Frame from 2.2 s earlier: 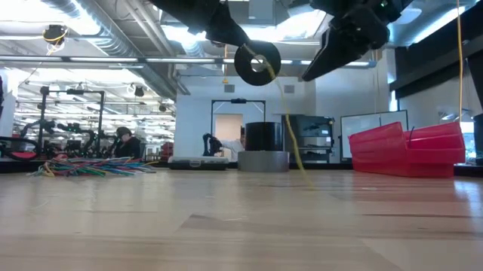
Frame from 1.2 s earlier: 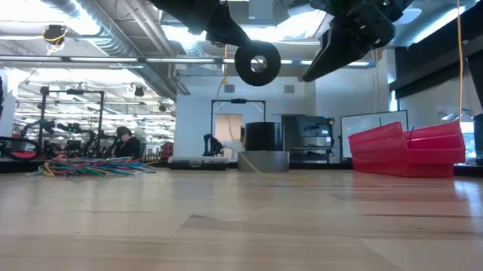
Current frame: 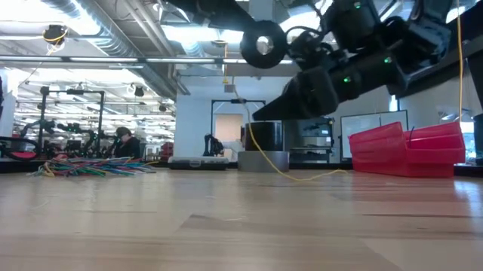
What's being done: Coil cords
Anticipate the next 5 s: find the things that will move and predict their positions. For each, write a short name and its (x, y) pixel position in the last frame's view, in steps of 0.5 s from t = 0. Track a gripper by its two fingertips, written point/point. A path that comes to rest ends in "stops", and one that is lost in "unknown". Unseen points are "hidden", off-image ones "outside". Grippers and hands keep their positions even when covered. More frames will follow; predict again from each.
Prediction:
black spool: (263, 44) (255, 45) (260, 24) (266, 5) (267, 8) (266, 5) (265, 3) stops
yellow cord: (251, 132) (233, 133) (244, 122) (251, 112) (247, 111) (241, 111) (248, 109) (251, 108) (245, 109) (238, 109) (234, 110)
robot's left gripper: (258, 30)/(258, 30) (260, 26)/(260, 26) (260, 7)/(260, 7) outside outside outside outside outside outside stops
robot's right gripper: (254, 115)/(254, 116) (245, 128)/(246, 127) (274, 104)/(274, 104) (263, 91)/(263, 92) (249, 80)/(248, 84) (237, 97)/(238, 100) (243, 105)/(243, 108) (253, 101)/(249, 109) (244, 98)/(242, 106) (247, 103)/(241, 114) (237, 106)/(234, 115)

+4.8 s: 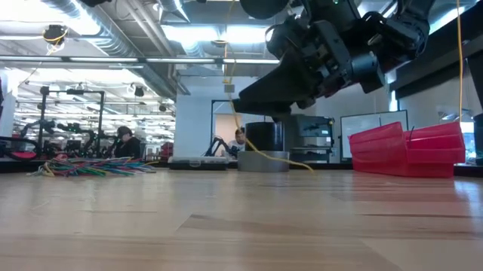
black spool: (264, 1) (264, 0) (260, 0) (242, 5) (243, 27) (244, 48) (254, 61) (263, 62) (272, 45) (266, 28) (258, 24)
yellow cord: (234, 110) (233, 111) (239, 110) (265, 93) (273, 78) (281, 63) (279, 59) (272, 75) (264, 82) (262, 92) (263, 93)
robot's left gripper: outside outside outside outside (237, 14)/(237, 14) (237, 37)/(237, 37) (262, 43)/(262, 43) (264, 35)/(264, 35) (274, 28)/(274, 28) (265, 7)/(265, 7) outside
robot's right gripper: (242, 95)/(237, 106) (234, 103)/(232, 111) (231, 110)/(231, 110) (268, 90)/(268, 90) (282, 55)/(282, 55) (279, 40)/(279, 40) (259, 23)/(259, 23) (253, 36)/(253, 37) (250, 39)/(250, 39) (249, 63)/(249, 64) (258, 81)/(258, 81)

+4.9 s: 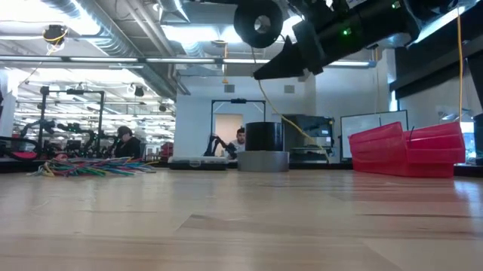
black spool: (258, 23) (257, 27) (266, 11) (272, 1) (267, 9) (253, 30) (240, 51) (249, 55) (258, 58) (260, 58) (261, 63)
yellow cord: (264, 94) (259, 88) (246, 88) (239, 88) (246, 85) (259, 72) (273, 60) (265, 47) (252, 42) (245, 45) (245, 75)
robot's left gripper: outside (252, 6)/(252, 6) outside outside outside outside (234, 27)/(234, 27) (246, 43)/(246, 43) (252, 43)/(252, 43) stops
robot's right gripper: (257, 80)/(257, 80) (262, 77)/(264, 76) (283, 67)/(282, 68) (262, 78)/(261, 82) (242, 82)/(242, 86) (257, 92)/(257, 92) (278, 51)/(278, 51) (274, 31)/(274, 31) (253, 30)/(253, 31) (254, 24)/(254, 30) (298, 26)/(294, 31)

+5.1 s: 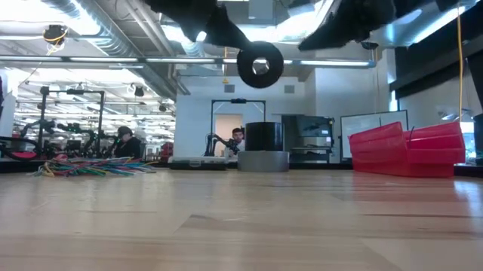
black spool: (260, 64) (266, 62) (266, 71) (275, 66) (257, 55) (254, 46) (252, 30) (250, 29) (252, 29) (251, 34) (250, 34)
yellow cord: (245, 83) (239, 120) (234, 124) (248, 126) (239, 113) (242, 104) (244, 92) (235, 90) (239, 88) (239, 85) (251, 83)
robot's left gripper: (253, 46)/(253, 46) (260, 43)/(260, 43) (257, 41)/(257, 41) (275, 44)/(275, 44) (250, 23)/(250, 23) (249, 29)/(249, 29) (239, 15)/(239, 15) (242, 12)/(242, 12) (244, 13)/(244, 13) (245, 14)/(245, 14) (242, 8)/(242, 8)
robot's right gripper: (301, 42)/(299, 45) (300, 56)/(300, 56) (297, 49)/(293, 52) (297, 48)/(288, 50) (329, 47)/(324, 49) (304, 81)/(303, 83) (283, 47)/(284, 57) (262, 45)/(262, 55) (246, 34)/(246, 44) (236, 45)/(235, 46) (292, 18)/(292, 18)

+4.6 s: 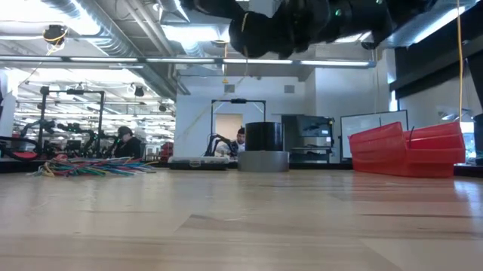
black spool: (251, 35) (249, 34) (247, 34) (244, 32) (240, 29) (235, 26) (233, 23) (237, 24) (238, 23) (239, 23) (245, 13)
yellow cord: (239, 85) (254, 82) (269, 80) (280, 82) (277, 105) (275, 128) (268, 147) (258, 149) stops
robot's left gripper: (244, 17)/(244, 17) outside outside (236, 28)/(236, 28) (228, 18)/(228, 18) (224, 5)/(224, 5) (226, 6)/(226, 6) (230, 8)/(230, 8) stops
robot's right gripper: (238, 39)/(238, 39) (301, 38)/(301, 38) (282, 81)/(282, 81) (290, 2)/(289, 2) (343, 50)/(343, 50) (348, 42)/(343, 51) (335, 61)/(335, 64) (302, 64)/(302, 70) (288, 77)/(287, 79) (276, 36)/(274, 47) (272, 49)/(272, 50)

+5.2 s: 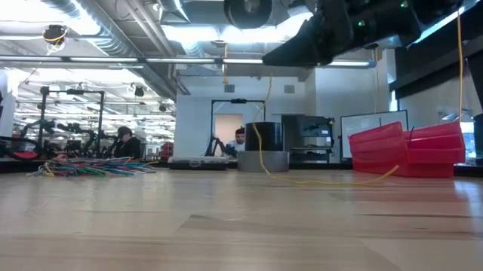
black spool: (248, 6) (235, 8) (223, 9) (215, 10) (208, 12) (207, 13) (208, 15) (209, 13) (214, 20) (224, 39) (235, 47)
yellow cord: (261, 152) (284, 147) (307, 142) (262, 146) (217, 150) (207, 152) (207, 153) (207, 154) (208, 155) (212, 158) (218, 159)
robot's left gripper: outside (228, 29)/(228, 29) outside outside outside outside outside outside outside (222, 27)/(222, 27) (231, 25)/(231, 25)
robot's right gripper: (264, 59)/(264, 59) (253, 28)/(253, 28) (301, 70)/(301, 70) (290, 111)/(290, 111) (317, 95)/(315, 95) (311, 87)/(310, 88) (295, 73)/(295, 75) (277, 86)/(278, 85) (266, 76)/(265, 76) (275, 96)/(274, 96) (260, 76)/(260, 81)

